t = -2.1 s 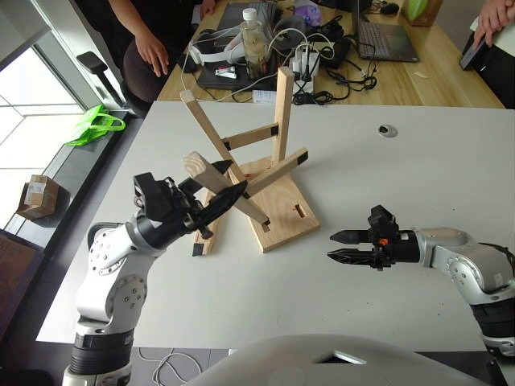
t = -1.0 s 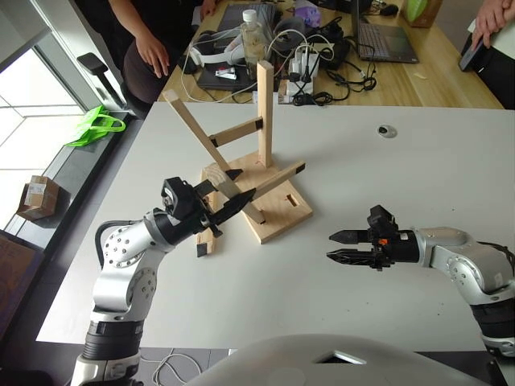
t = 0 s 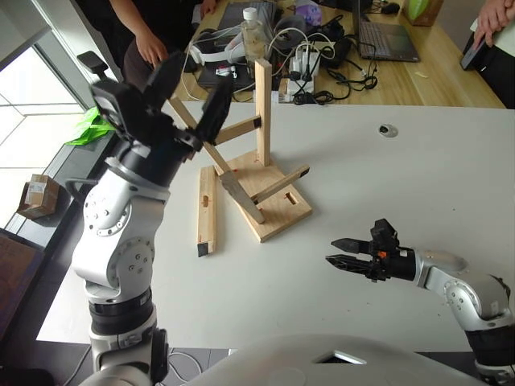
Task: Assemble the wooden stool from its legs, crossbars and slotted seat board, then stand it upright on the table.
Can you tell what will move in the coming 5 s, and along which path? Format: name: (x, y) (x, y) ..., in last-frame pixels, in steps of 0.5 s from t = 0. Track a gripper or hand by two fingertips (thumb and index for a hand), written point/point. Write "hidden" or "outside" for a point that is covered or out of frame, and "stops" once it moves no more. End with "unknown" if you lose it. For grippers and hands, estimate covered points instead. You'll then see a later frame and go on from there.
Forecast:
wooden stool frame with slotted seat board: (249, 166) (249, 167) (249, 165) (244, 164) (241, 161) stops
wooden leg with crossbar: (253, 193) (253, 194) (253, 193) (251, 188) (250, 184) stops
wooden leg with slot: (207, 211) (207, 211) (207, 211) (205, 211) (204, 211) (204, 211) (203, 211) (170, 190) (89, 135) (310, 36) (380, 84)
left gripper: (181, 51)/(231, 74) (254, 95)/(291, 127) (280, 77)/(321, 117) (284, 136)/(314, 178) (186, 80)/(208, 94) (134, 162)/(180, 172) (187, 218)/(216, 217) (162, 202)/(185, 201) (87, 157)/(113, 159) (272, 42)/(296, 74) (327, 89)/(336, 124)
right gripper: (325, 257)/(331, 243) (315, 260)/(323, 247) (314, 259)/(322, 246) (316, 258)/(324, 246) (318, 256)/(327, 244) (320, 251)/(329, 239) (320, 247)/(329, 236) (340, 222)/(352, 215) (386, 167)/(404, 168) (382, 83)/(400, 90) (393, 48)/(409, 58)
hand on the right: (480, 29)/(489, 46) (478, 32)/(488, 49) (481, 28)/(491, 44) (478, 30)/(487, 46) (475, 30)/(485, 46) (478, 28)/(487, 44) (476, 25)/(484, 41) (473, 23)/(482, 39) (472, 19)/(480, 35) (477, 19)/(484, 36) (478, 24)/(485, 42)

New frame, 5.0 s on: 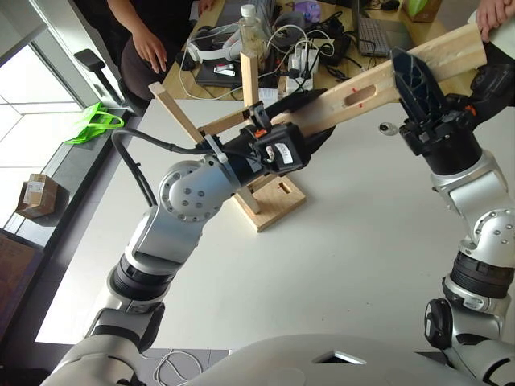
wooden stool frame with slotted seat board: (241, 159) (241, 159) (241, 159) (241, 159) (252, 157) (262, 157) (263, 156) (266, 156) stops
wooden leg with crossbar: (250, 183) (250, 183) (250, 183) (250, 183) (229, 184) (234, 184) (240, 184) (256, 184) (266, 184) stops
wooden leg with slot: (380, 84) (385, 86) (409, 91) (348, 158) (341, 164) (346, 164) (344, 165) (344, 161) (339, 156) (334, 155) (333, 155)
left gripper: (327, 89)/(336, 124) (328, 87)/(336, 125) (173, 0)/(221, 0) (133, 172)/(169, 175) (195, 184)/(222, 191) (202, 186)/(228, 192) (205, 187)/(233, 194) (196, 180)/(227, 186) (168, 163)/(204, 164) (152, 149)/(189, 148) (144, 142)/(182, 139)
right gripper: (393, 48)/(409, 58) (399, 51)/(414, 59) (430, 69)/(441, 75) (349, 141)/(360, 144) (341, 147)/(351, 148) (345, 145)/(356, 147) (342, 146)/(353, 148) (342, 144)/(354, 145) (332, 140)/(343, 141) (323, 140)/(334, 140) (323, 141)/(334, 142)

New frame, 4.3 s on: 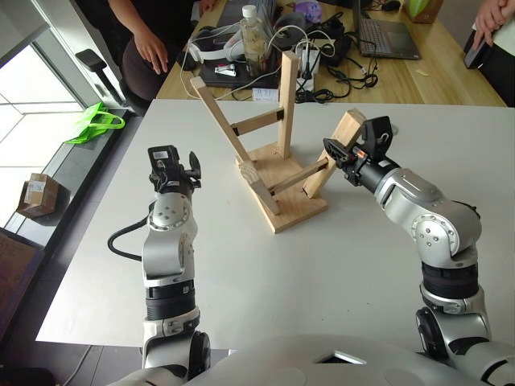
wooden leg with crossbar: (271, 184) (269, 184) (267, 183) (266, 183) (261, 183) (257, 183) (257, 183) (255, 182) (237, 175) stops
wooden leg with slot: (334, 154) (333, 155) (333, 156) (332, 156) (330, 158) (329, 160) (329, 161) (328, 162) (315, 167) stops
left gripper: (155, 151)/(192, 151) (147, 144)/(185, 143) (139, 138)/(178, 134) (134, 133)/(173, 129) (126, 129)/(167, 125) (119, 124)/(161, 119) (113, 117)/(156, 112) (124, 145)/(164, 139) (165, 170)/(202, 166) (122, 162)/(163, 154) (130, 138)/(171, 133)
right gripper: (323, 139)/(335, 140) (323, 140)/(334, 141) (322, 142)/(333, 143) (316, 150)/(327, 151) (318, 154)/(334, 149) (311, 135)/(326, 126) (292, 106)/(301, 94) outside (309, 109)/(317, 101) (382, 125)/(402, 131) (353, 135)/(374, 139)

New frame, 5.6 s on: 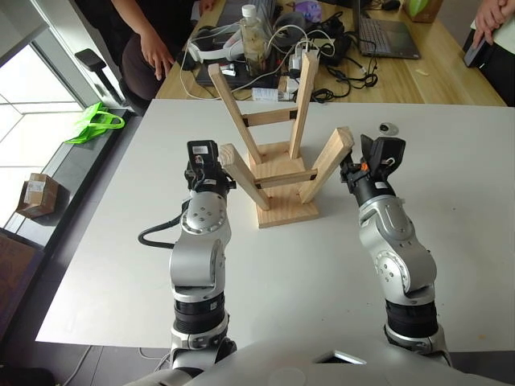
wooden stool frame with slotted seat board: (277, 152) (271, 152) (278, 149) (279, 148) (284, 149) (292, 150) (291, 150) (292, 147) (298, 144) (307, 143) (315, 142)
wooden leg with crossbar: (257, 176) (245, 176) (238, 166) (238, 164) (265, 169) (325, 170) (330, 168) (334, 161) (345, 156) (361, 152) (377, 149)
wooden leg with slot: (327, 164) (319, 168) (312, 175) (313, 175) (335, 165) (366, 139) (367, 135) (369, 132) (368, 142) (366, 160) (364, 178)
left gripper: (192, 150)/(228, 150) (103, 60)/(165, 56) (278, 146)/(299, 165) (209, 118)/(240, 132) (212, 134)/(240, 147) (258, 163)/(282, 176) (191, 140)/(227, 141) (152, 136)/(191, 130) (145, 139)/(183, 133) (148, 137)/(184, 132) (151, 135)/(185, 132)
right gripper: (344, 140)/(362, 134) (386, 12)/(410, 16) (260, 114)/(276, 101) (282, 146)/(292, 129) (308, 181)/(316, 164) (342, 170)/(356, 159) (321, 191)/(336, 181) (312, 192)/(327, 185) (320, 180)/(335, 176) (334, 168)/(347, 167) (348, 156)/(360, 159)
hand on the left: (174, 62)/(169, 76) (179, 53)/(171, 66) (167, 65)/(155, 71) (166, 63)/(156, 70) (168, 60)/(161, 69) stops

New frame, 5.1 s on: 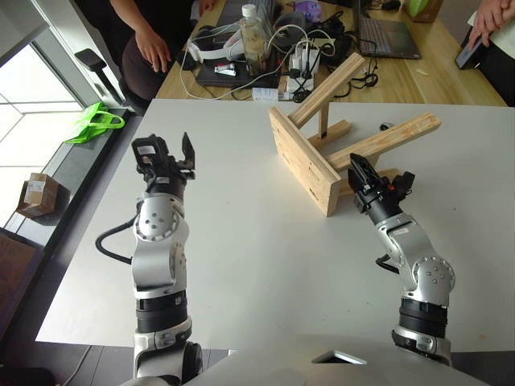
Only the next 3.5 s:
wooden stool frame with slotted seat board: (317, 142) (317, 142) (316, 142) (316, 137) (317, 131) (305, 110) stops
wooden leg with crossbar: (381, 148) (381, 148) (379, 146) (377, 143) (377, 140) (369, 147) (341, 167) (340, 167)
wooden leg with slot: (364, 182) (364, 182) (364, 181) (363, 179) (360, 177) (317, 184) (293, 187) (292, 187)
left gripper: (151, 134)/(185, 132) (165, 166)/(196, 162) (168, 170)/(199, 166) (169, 169)/(200, 165) (171, 167)/(201, 163) (169, 164)/(199, 161) (166, 161)/(196, 156) (184, 166)/(213, 165)
right gripper: (351, 154)/(362, 157) (362, 157)/(385, 136) (337, 163)/(348, 154) (338, 150)/(346, 148) (348, 133)/(356, 132) (340, 132)/(352, 114) (343, 153)/(366, 151) (373, 165)/(399, 166)
hand on the left: (171, 60)/(165, 71) (170, 59)/(164, 70) (170, 61)/(165, 73) (171, 61)/(166, 73) (171, 60)/(166, 72) (189, 24)/(195, 16) (207, 32)/(216, 27) (208, 32)/(216, 27)

